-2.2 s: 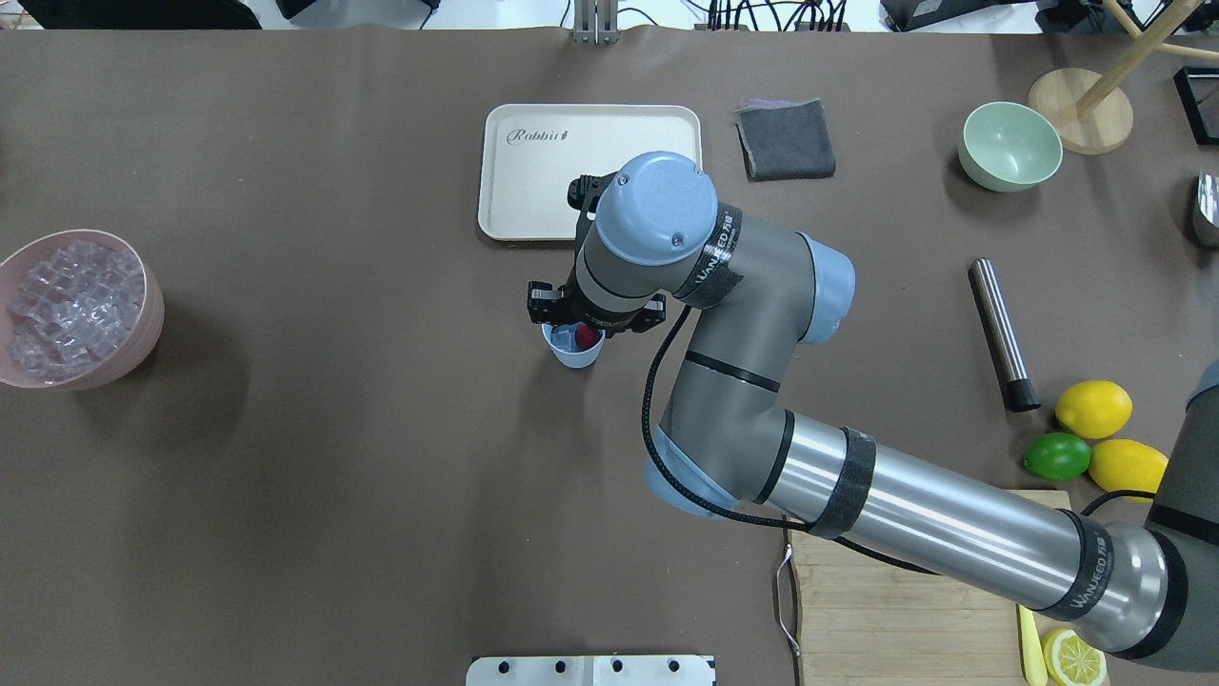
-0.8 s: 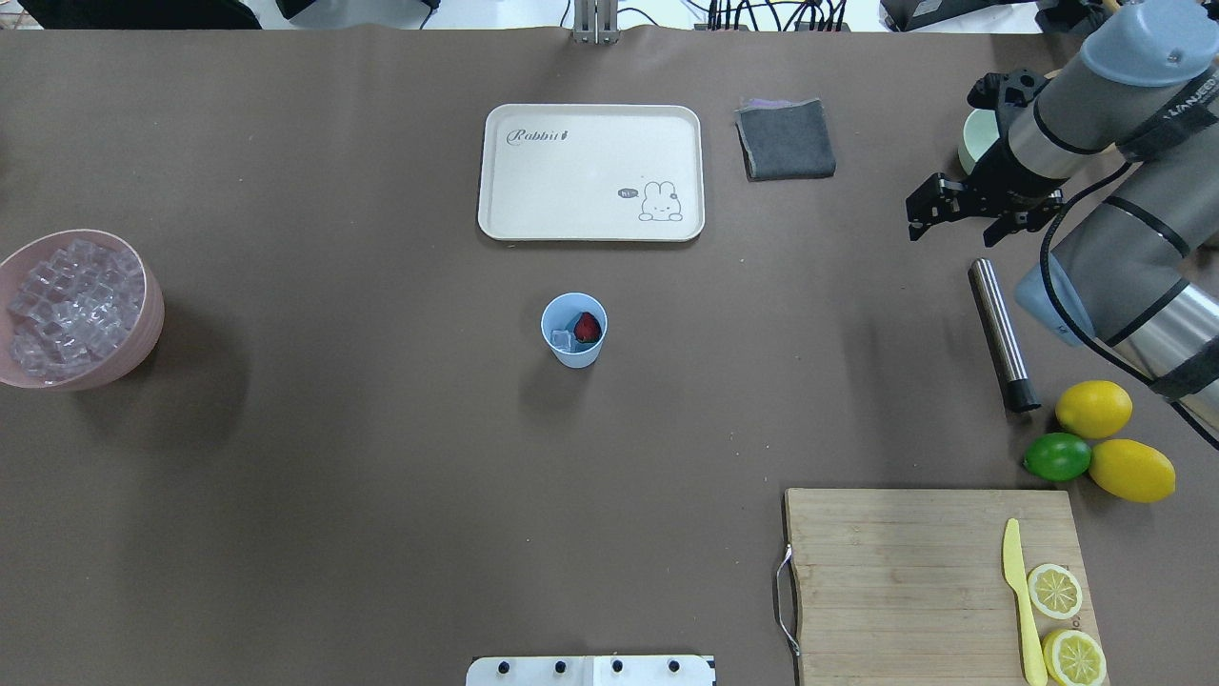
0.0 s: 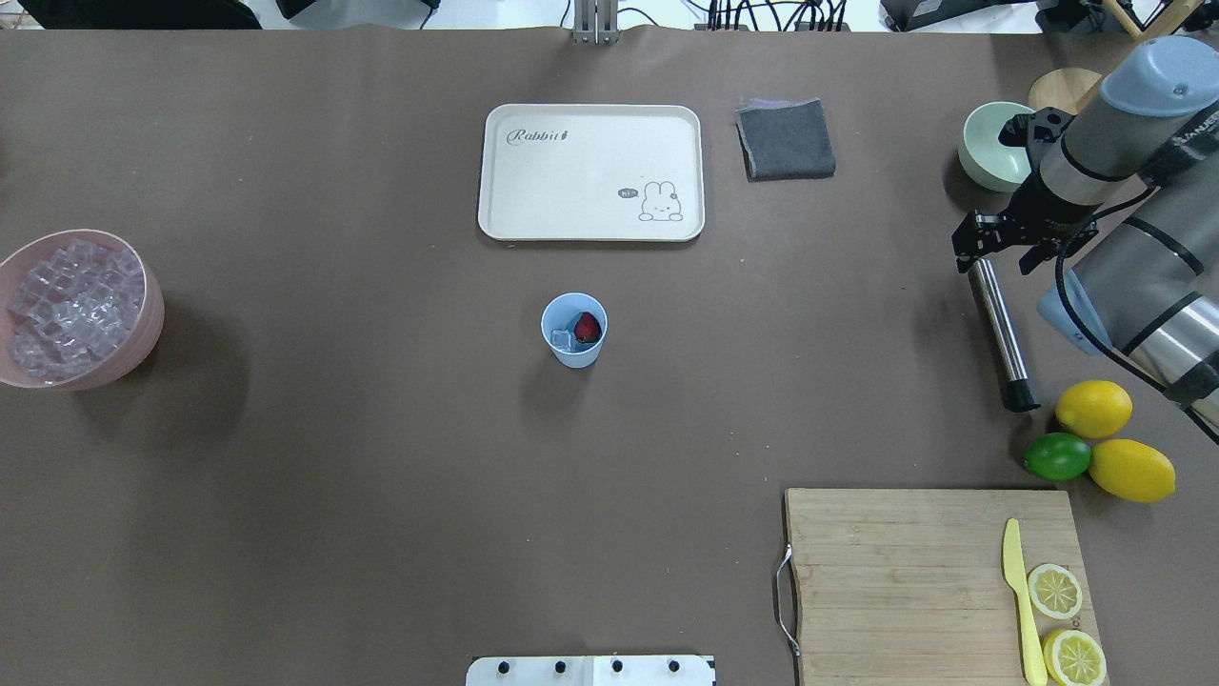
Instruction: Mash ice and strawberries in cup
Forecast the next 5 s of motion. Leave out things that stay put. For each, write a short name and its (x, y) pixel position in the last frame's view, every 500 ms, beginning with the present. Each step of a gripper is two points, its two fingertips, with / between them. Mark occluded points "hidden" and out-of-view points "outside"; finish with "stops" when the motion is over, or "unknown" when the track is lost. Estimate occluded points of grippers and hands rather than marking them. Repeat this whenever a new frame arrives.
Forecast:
steel muddler with black tip: (1002, 335) (1002, 335) (997, 337) (993, 304) (926, 270) (826, 245) (709, 239) (617, 240) (583, 237) (582, 254) (582, 272)
robot's right gripper: (958, 271)/(1016, 272) (952, 297)/(1006, 295) (962, 308)/(996, 306) (965, 279)/(984, 278) (915, 226)/(935, 223) (787, 212)/(809, 205) (679, 196)/(700, 188) (583, 207)/(605, 200) (563, 196)/(587, 189) (564, 223)/(587, 217) (560, 242)/(582, 235)

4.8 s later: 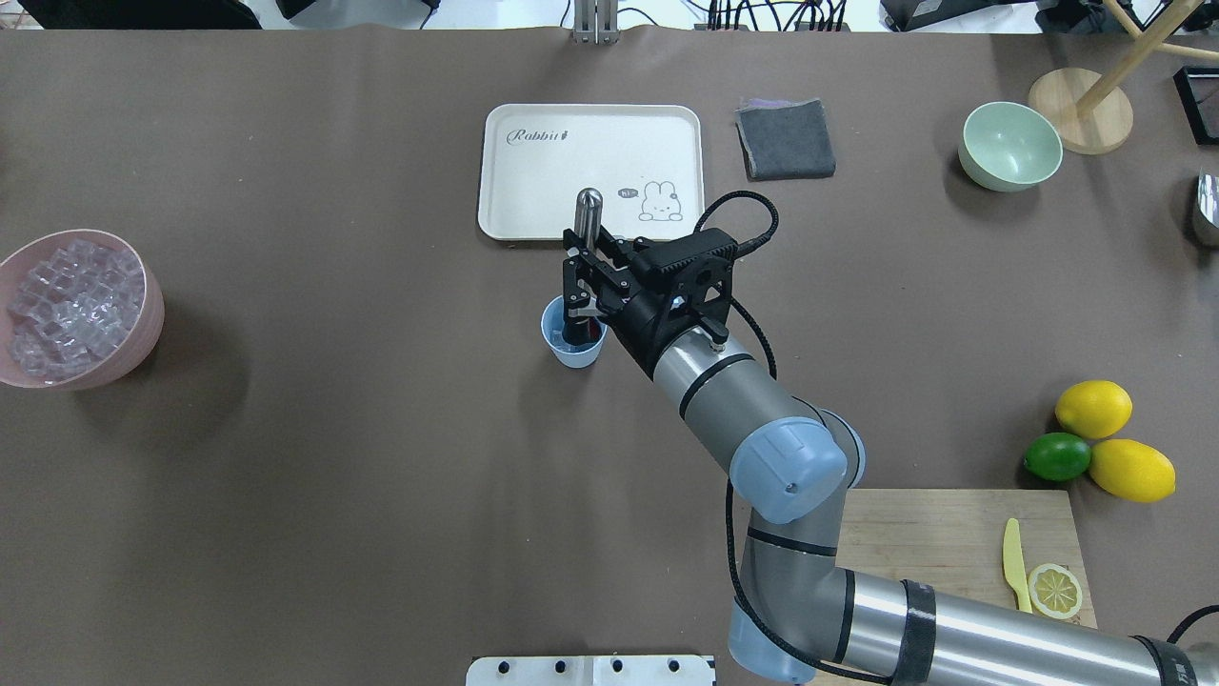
steel muddler with black tip: (585, 267) (576, 275) (562, 267) (567, 264) (573, 264) (575, 275) (571, 267) (629, 231) (770, 176) (900, 226) (942, 275)
robot's right gripper: (563, 235)/(586, 228) (559, 249)/(581, 242) (539, 235)/(563, 226) (534, 209)/(559, 199) (550, 235)/(572, 225) (553, 249)/(575, 240) (549, 248)/(571, 239) (558, 164)/(582, 154) (726, 121)/(748, 112) (868, 190)/(890, 187) (918, 247)/(940, 247)

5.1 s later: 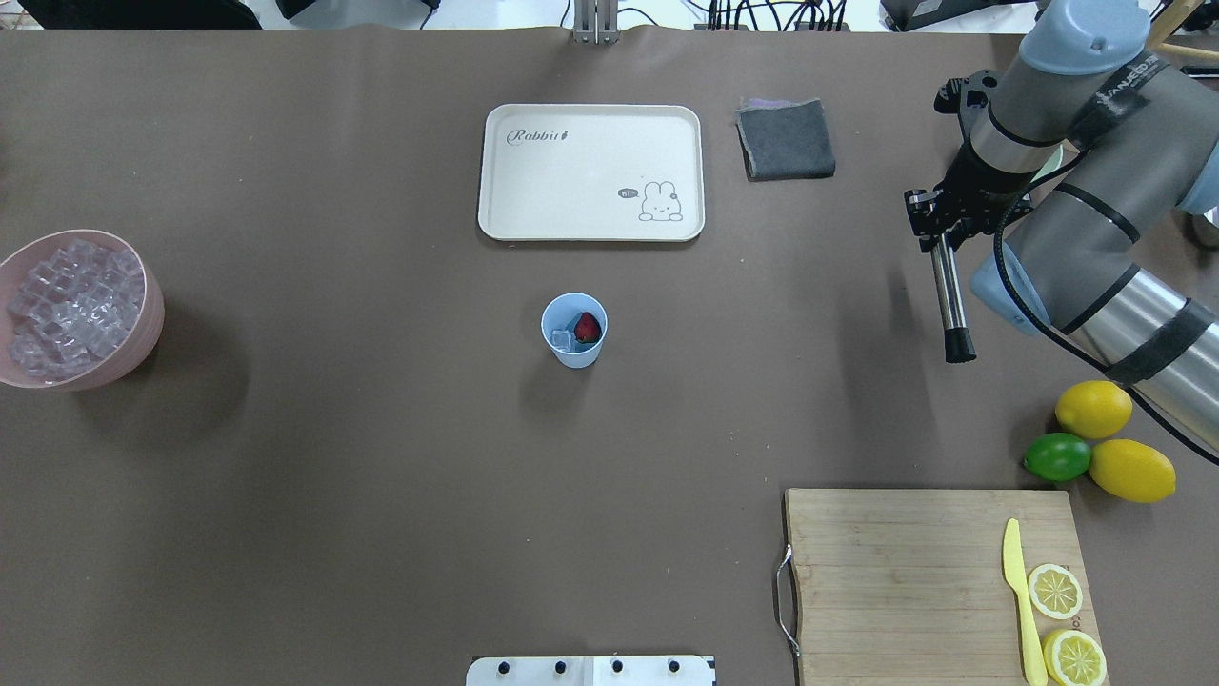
steel muddler with black tip: (947, 280) (955, 306) (962, 315) stops
robot's right gripper: (921, 250)/(942, 250) (929, 279)/(949, 278) (935, 286)/(956, 286) (923, 271)/(987, 269) (1032, 173)/(1102, 174) outside outside outside stops

